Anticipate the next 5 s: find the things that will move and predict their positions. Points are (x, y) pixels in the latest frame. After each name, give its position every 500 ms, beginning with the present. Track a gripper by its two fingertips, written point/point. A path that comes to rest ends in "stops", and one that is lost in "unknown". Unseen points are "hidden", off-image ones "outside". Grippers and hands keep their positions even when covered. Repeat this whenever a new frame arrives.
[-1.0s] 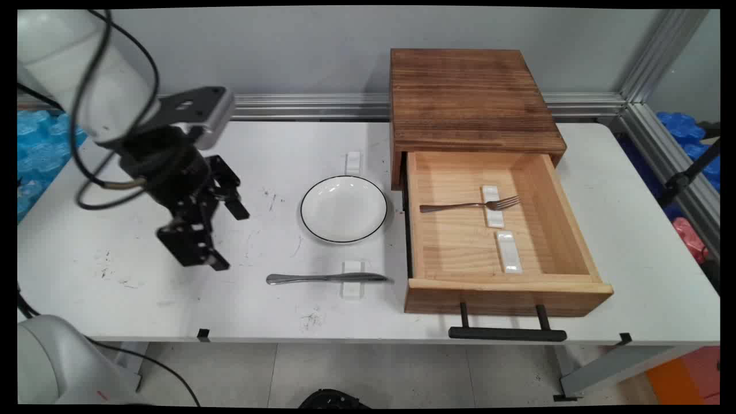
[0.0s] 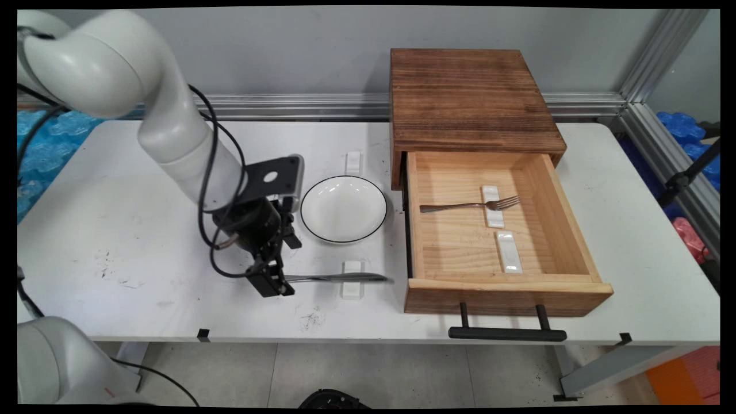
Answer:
silver table knife: (330, 277) (330, 277) (330, 277) (330, 277) (331, 278) (321, 273) (297, 257) (324, 231) (372, 203) (419, 175) (471, 190)
black robot gripper: (289, 293)/(297, 246) (304, 296)/(310, 251) (309, 297)/(315, 252) (314, 287)/(317, 270) (317, 283)/(318, 275) (307, 276)/(308, 268) (282, 261)/(284, 252) (307, 237)/(309, 228) (352, 212)/(352, 202) (396, 186)/(395, 177) (450, 198)/(448, 189)

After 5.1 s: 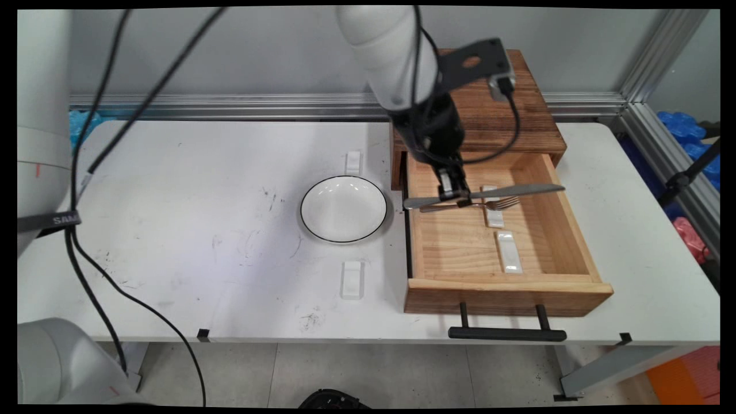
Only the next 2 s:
silver table knife: (485, 194) (489, 214) (492, 233) (493, 248) (490, 253)
black robot gripper: (465, 202)/(462, 193) (469, 221)/(467, 212) (473, 239)/(472, 230) (475, 254)/(474, 244) (473, 259)/(471, 248)

